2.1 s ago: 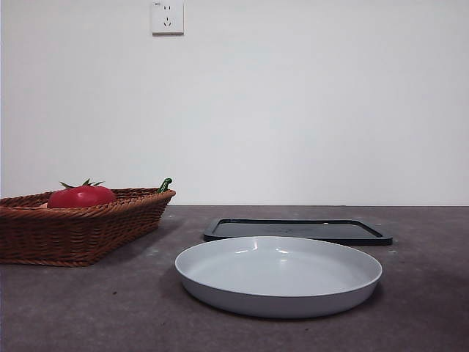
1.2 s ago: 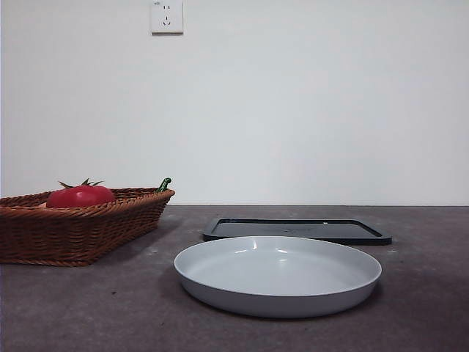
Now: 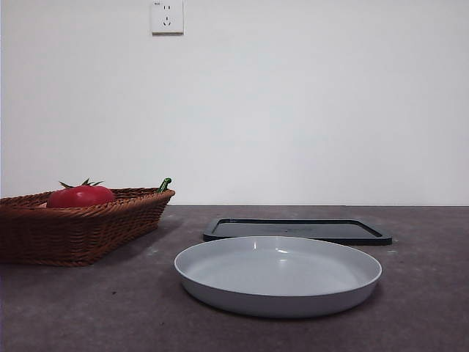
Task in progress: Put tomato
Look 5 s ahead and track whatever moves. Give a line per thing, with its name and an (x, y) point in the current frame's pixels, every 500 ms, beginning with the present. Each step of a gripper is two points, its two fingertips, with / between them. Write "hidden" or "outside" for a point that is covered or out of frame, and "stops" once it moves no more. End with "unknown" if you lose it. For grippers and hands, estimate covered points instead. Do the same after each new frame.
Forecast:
red tomato: (81, 213) (81, 213) (81, 213) (81, 213) (81, 213) (81, 213) (81, 213) (81, 213) (81, 213) (80, 213) (83, 200)
left gripper: outside outside outside outside outside outside (43, 108)/(104, 90) (62, 163)/(119, 158) (63, 188)/(118, 188) (61, 202)/(115, 203) (66, 188)/(114, 191)

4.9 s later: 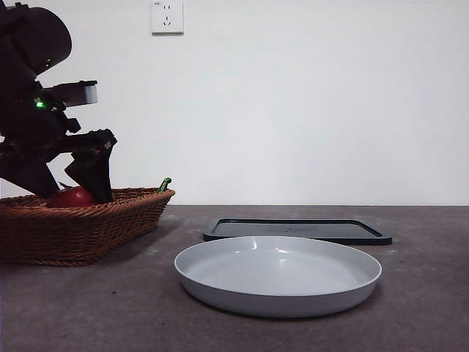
red tomato: (78, 213) (100, 149) (158, 101) (222, 150) (255, 215) (269, 242) (272, 243) stops
left gripper: (63, 201)/(111, 204) (77, 140)/(128, 139) (132, 97)/(185, 82) (194, 141)/(251, 128) (229, 199)/(285, 197) (240, 221)/(298, 225) (230, 174)/(286, 164) (138, 97)/(188, 63) outside outside outside
right gripper: outside outside outside outside outside outside outside outside (414, 45)/(468, 82) (345, 65)/(390, 103) (258, 151)/(305, 172)

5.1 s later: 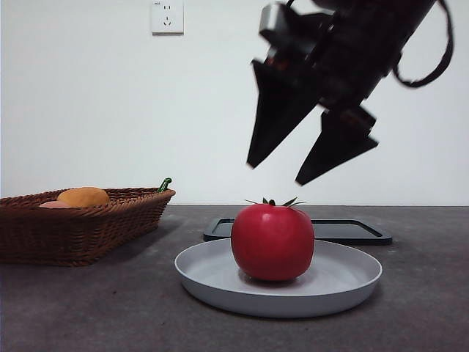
red tomato: (273, 243) (275, 243) (280, 243) (268, 134) (290, 188) (295, 210) stops
right gripper: (250, 166)/(298, 183) (244, 215)/(297, 217) (244, 239)/(302, 228) (238, 128)/(292, 128) (267, 186)/(311, 183) (269, 209)/(315, 206) (275, 161)/(328, 165) (315, 45)/(363, 58) (359, 0)/(395, 6) outside outside

